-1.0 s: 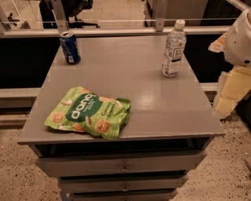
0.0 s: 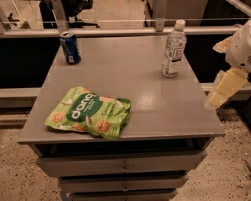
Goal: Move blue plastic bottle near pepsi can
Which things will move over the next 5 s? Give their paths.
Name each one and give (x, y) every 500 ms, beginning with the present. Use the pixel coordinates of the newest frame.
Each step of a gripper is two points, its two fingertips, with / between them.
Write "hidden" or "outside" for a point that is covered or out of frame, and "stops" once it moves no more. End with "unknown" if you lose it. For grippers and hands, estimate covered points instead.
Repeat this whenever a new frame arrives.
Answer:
clear plastic water bottle: (174, 50) (174, 50) (174, 50) (174, 50) (174, 50) (174, 49) (175, 48) (174, 48) (167, 44) (145, 38) (122, 38)
robot gripper with yellow fingers: (208, 106)/(214, 48) (195, 91)/(211, 44) (182, 77)/(209, 40) (170, 68)/(198, 42) (164, 63)/(189, 43) (161, 60)/(181, 44) (163, 55)/(176, 45) (162, 54)/(175, 45) (156, 51)/(168, 41) (134, 47)/(146, 37) (113, 47)/(122, 37)

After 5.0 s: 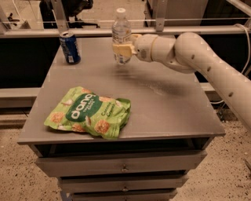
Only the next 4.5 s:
clear plastic water bottle: (122, 38) (110, 39) (98, 40) (88, 41) (83, 42) stops
robot gripper with yellow fingers: (113, 47)/(122, 37) (101, 49)/(110, 38) (90, 50)/(98, 38) (80, 51)/(88, 39) (75, 51)/(83, 41) (73, 52)/(82, 41) (73, 55)/(83, 39) (79, 57)/(91, 35) (95, 55)/(115, 29) (126, 44)/(152, 16)

